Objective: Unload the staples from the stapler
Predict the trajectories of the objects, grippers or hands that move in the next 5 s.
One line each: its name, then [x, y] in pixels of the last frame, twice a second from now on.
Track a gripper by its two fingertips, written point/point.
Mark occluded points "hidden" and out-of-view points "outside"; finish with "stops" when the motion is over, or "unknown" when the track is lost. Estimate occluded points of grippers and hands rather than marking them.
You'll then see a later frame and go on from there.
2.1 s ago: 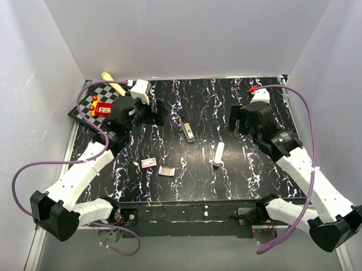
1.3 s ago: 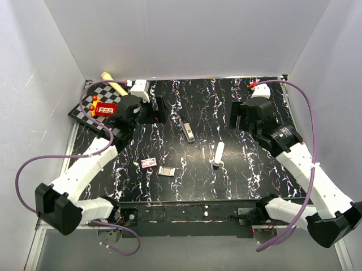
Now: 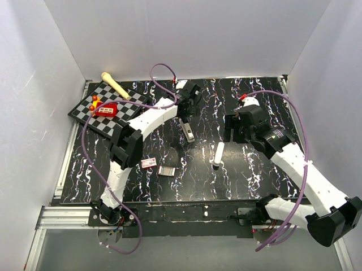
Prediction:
beige and black stapler: [187, 129] [187, 129] [187, 129] [187, 129] [186, 129] [184, 130] [176, 141] [180, 148] [185, 159] stops
robot's left gripper: [174, 116]/[193, 114] [175, 119]/[193, 116] [176, 121]/[193, 119] [177, 121]/[191, 118] [178, 122]/[185, 121] [178, 122]/[183, 122] [173, 131]/[178, 132] [184, 139]/[188, 142] [190, 149]/[195, 157] [190, 142]/[199, 154] [191, 145]/[198, 155]
robot's right gripper: [225, 135]/[243, 134] [223, 138]/[240, 138] [221, 140]/[238, 139] [219, 141]/[236, 141] [218, 142]/[235, 141] [219, 143]/[235, 142] [220, 147]/[236, 146] [223, 154]/[238, 153] [226, 160]/[242, 160] stops

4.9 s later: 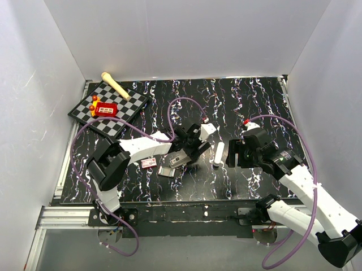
beige and black stapler: [184, 159] [184, 159] [184, 160] [188, 157] [190, 165] [191, 171] [191, 172] [191, 172] [188, 171] [190, 162] [188, 155]
robot's left gripper: [191, 144]/[199, 155] [192, 148]/[196, 154] [194, 150]/[197, 154] [197, 146]/[199, 151] [200, 154]/[201, 160] [201, 160]/[200, 166] [200, 161]/[200, 167] [197, 160]/[197, 165] [195, 154]/[194, 160] [194, 147]/[195, 153] [190, 139]/[193, 144]
robot's right gripper: [227, 161]/[243, 161] [226, 162]/[242, 161] [226, 158]/[242, 157] [221, 149]/[234, 144] [208, 158]/[214, 147] [204, 167]/[207, 155] [201, 168]/[202, 162] [203, 170]/[203, 170] [206, 175]/[206, 175] [211, 169]/[214, 159] [203, 138]/[203, 138]

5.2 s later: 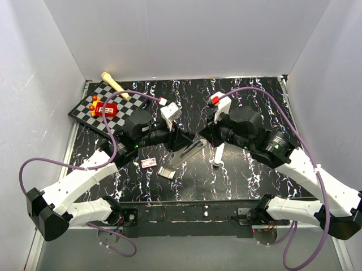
beige and black stapler: [187, 152] [185, 146] [185, 145] [185, 140] [181, 140] [179, 140] [179, 135] [176, 129] [176, 132] [177, 133] [178, 135]
robot's left gripper: [189, 136]/[192, 141] [188, 130]/[192, 134] [187, 125]/[191, 128] [183, 116]/[188, 118] [186, 110]/[191, 112] [185, 103]/[190, 104] [182, 105]/[188, 107] [171, 101]/[176, 103] [170, 104]/[175, 105] [168, 108]/[173, 110] [173, 120]/[177, 122]
robot's right gripper: [200, 132]/[200, 132] [195, 127]/[195, 127] [191, 133]/[191, 133] [191, 140]/[191, 140] [181, 144]/[181, 144] [178, 144]/[178, 144] [186, 138]/[186, 138] [201, 143]/[201, 143] [191, 161]/[191, 161] [190, 151]/[190, 151] [184, 123]/[184, 123]

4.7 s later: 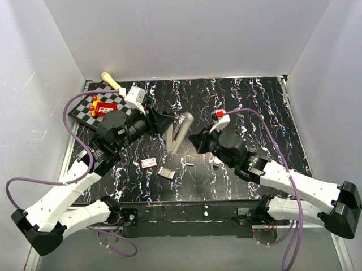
beige and black stapler: [177, 132] [179, 137] [184, 143] [189, 151] [192, 157] [197, 160] [192, 141] [171, 120] [157, 120] [153, 126] [153, 127]
robot's left gripper: [169, 115]/[173, 116] [177, 122]/[182, 124] [185, 127]/[189, 130] [193, 136]/[194, 141] [198, 144]/[198, 149] [200, 151]/[201, 156] [196, 134]/[199, 139] [169, 110]/[174, 111] [158, 107]/[163, 108] [153, 115]/[158, 117] [152, 111]/[163, 114]
robot's right gripper: [189, 136]/[189, 136] [187, 129]/[187, 129] [210, 129]/[210, 129] [203, 150]/[203, 150] [192, 152]/[192, 152] [200, 157]/[200, 157] [215, 141]/[215, 141] [221, 141]/[225, 140] [217, 145]/[228, 145] stops

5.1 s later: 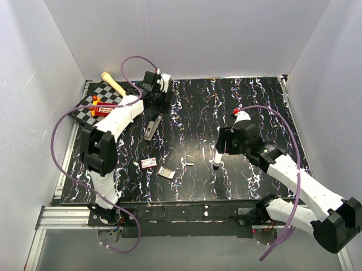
small white stapler: [218, 154] [218, 154] [218, 154] [218, 154] [218, 154] [216, 153] [212, 150] [207, 148] [199, 152] [192, 165] [189, 169]
robot's left gripper: [156, 108]/[168, 111] [187, 119]/[202, 125] [204, 142]/[218, 148] [213, 144]/[228, 151] [214, 144]/[228, 151] [216, 145]/[225, 150] [216, 149]/[221, 151] [212, 141]/[216, 145] [204, 147]/[206, 152] [201, 162]/[201, 167] [200, 164]/[199, 170]
robot's right gripper: [217, 145]/[230, 144] [242, 134]/[259, 138] [254, 137]/[271, 145] [250, 143]/[266, 151] [249, 143]/[265, 151] [247, 145]/[262, 152] [247, 144]/[262, 151] [241, 141]/[250, 143] [219, 144]/[224, 140] [206, 159]/[208, 152] [202, 168]/[202, 162]

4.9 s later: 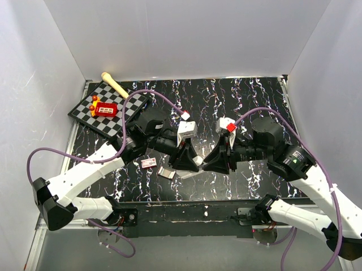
small white stapler: [189, 168] [187, 172] [188, 165] [189, 163] [193, 156] [195, 152] [195, 152] [191, 152] stops
robot's left gripper: [200, 164]/[200, 169] [197, 167]/[196, 172] [196, 156]/[195, 163] [198, 152]/[198, 158] [200, 146]/[202, 151] [201, 139]/[204, 142] [201, 135]/[206, 137] [200, 133]/[205, 135] [200, 131]/[205, 132] [199, 132]/[204, 133] [198, 133]/[203, 134]
robot's right gripper: [202, 167]/[203, 161] [199, 169]/[199, 168] [201, 184]/[201, 184] [210, 170]/[210, 170] [205, 148]/[205, 148] [200, 148]/[200, 148] [195, 151]/[195, 151] [190, 153]/[190, 153] stops

